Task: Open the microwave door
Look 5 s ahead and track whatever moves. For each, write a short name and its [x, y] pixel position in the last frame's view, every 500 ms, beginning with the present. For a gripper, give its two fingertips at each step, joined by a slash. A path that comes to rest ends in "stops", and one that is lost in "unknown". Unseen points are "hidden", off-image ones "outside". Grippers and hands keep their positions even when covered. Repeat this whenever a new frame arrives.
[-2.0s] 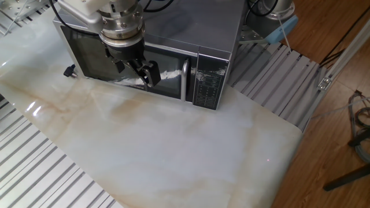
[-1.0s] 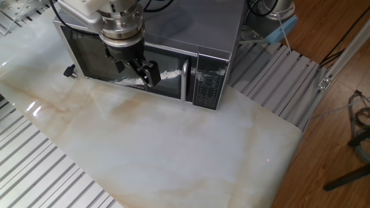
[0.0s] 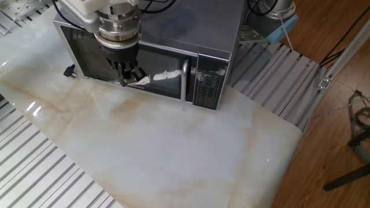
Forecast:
gripper: [126, 83]/[126, 83] [128, 83]/[128, 83] [142, 86]/[142, 86] [149, 84]/[148, 84] [153, 84]/[153, 84] [160, 82]/[160, 82] [166, 81]/[166, 81] stops

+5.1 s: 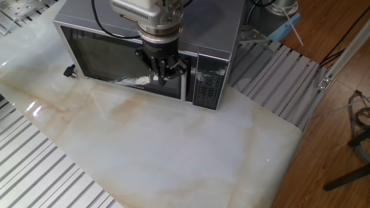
gripper: [165, 82]/[164, 82] [167, 82]/[167, 81] [173, 82]/[172, 82] [180, 80]/[171, 77] [185, 79]/[169, 74] [188, 78]/[168, 73] [186, 76]/[169, 71] [191, 74]/[174, 69] [195, 74]/[178, 69] [193, 72]/[180, 68] [189, 70]/[184, 69]

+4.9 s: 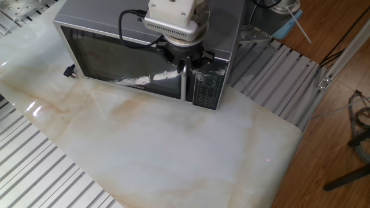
gripper: [191, 71]/[182, 69] [187, 70]/[186, 70] [180, 65]/[180, 65] [185, 64]/[182, 63] [185, 63]/[164, 59] [185, 58]/[164, 55] [188, 63]/[167, 60] [189, 68]/[170, 64] [189, 70]/[173, 66] [188, 72]/[173, 68] [187, 73]/[173, 70]

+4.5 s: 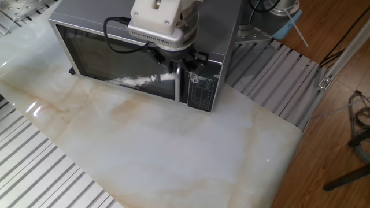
gripper: [189, 72]/[173, 68] [187, 73]/[173, 69] [187, 75]/[174, 71] [188, 77]/[176, 73] [183, 75]/[179, 74] [178, 73]/[177, 73] [178, 77]/[178, 77] [179, 79]/[178, 79] [183, 77]/[169, 72] [184, 75]/[168, 70] [181, 78]/[178, 77]

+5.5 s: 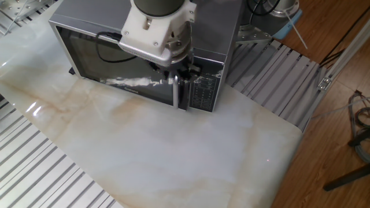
microwave door: [126, 65] [126, 65] [126, 65] [126, 65] [127, 64] [127, 65] [124, 69] [121, 72] [121, 73] [119, 75] [119, 75]
gripper: [185, 79]/[168, 74] [188, 77]/[168, 71] [188, 72]/[170, 67] [190, 65]/[175, 61] [188, 57]/[176, 53] [183, 52]/[174, 49] [181, 45]/[179, 44] [178, 48]/[178, 48] [171, 58]/[170, 58] [165, 69]/[164, 69] [164, 69]/[163, 69]

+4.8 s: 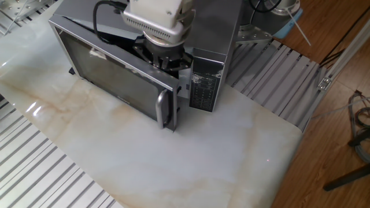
microwave door: [119, 75] [119, 75] [114, 79] [106, 86] [103, 89] [102, 89] [100, 91] [97, 93] [98, 92] [102, 90] [102, 90]
gripper: [163, 69]/[163, 69] [165, 72]/[164, 71] [160, 77]/[160, 77] [148, 89]/[148, 88] [132, 101]/[131, 101] [142, 96]/[142, 96] [141, 99]/[140, 99] [127, 103]/[126, 102] [135, 102]/[135, 102] [147, 96]/[146, 96] [151, 92]/[151, 92]

